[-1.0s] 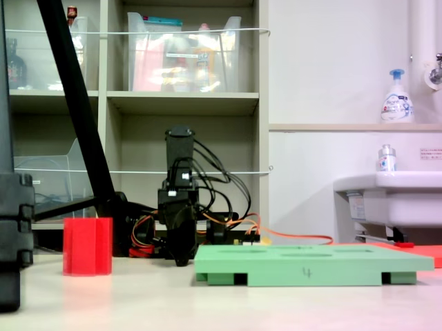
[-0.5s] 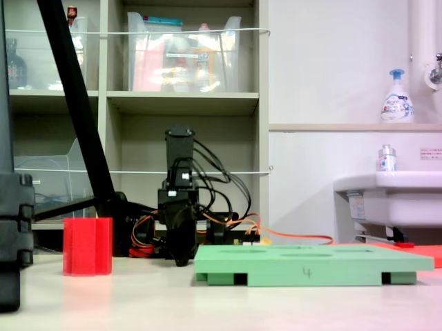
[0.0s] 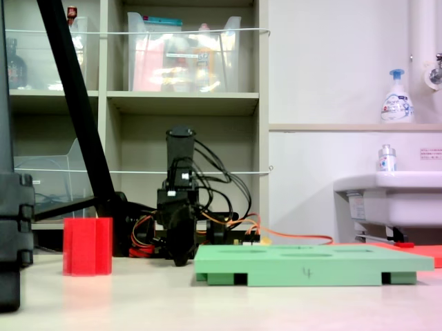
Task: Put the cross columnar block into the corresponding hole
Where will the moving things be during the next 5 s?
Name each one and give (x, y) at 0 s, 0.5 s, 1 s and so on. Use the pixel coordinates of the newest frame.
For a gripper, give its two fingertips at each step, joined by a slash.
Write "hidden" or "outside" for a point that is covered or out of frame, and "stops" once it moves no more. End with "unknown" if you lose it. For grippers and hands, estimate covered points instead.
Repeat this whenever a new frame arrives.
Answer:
red cross-shaped columnar block: (88, 246) (88, 246) (88, 246) (88, 246) (88, 246) (90, 244) (98, 229) (153, 198) (238, 196) (276, 220) (292, 226)
black robot gripper: (178, 263)/(182, 264) (119, 245)/(164, 261) (109, 192)/(155, 198) (61, 174)/(135, 215) (34, 219)/(123, 253) (51, 225)/(121, 246) (72, 213)/(128, 225) (132, 180)/(184, 191) (215, 179)/(266, 188) (255, 206)/(304, 212) (271, 214)/(320, 219)

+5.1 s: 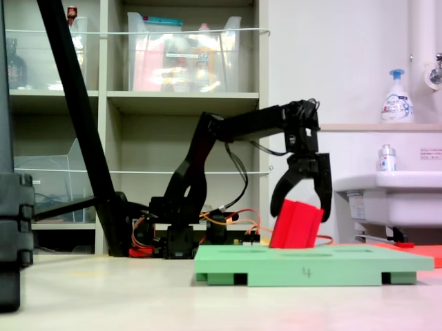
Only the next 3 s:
red cross-shaped columnar block: (296, 228) (295, 233) (290, 243) stops
black robot gripper: (274, 215)/(323, 221) (271, 220)/(323, 228) (262, 203)/(327, 217) (232, 222)/(275, 232) (201, 242)/(223, 247) (177, 259)/(181, 259) (179, 263)/(183, 264)

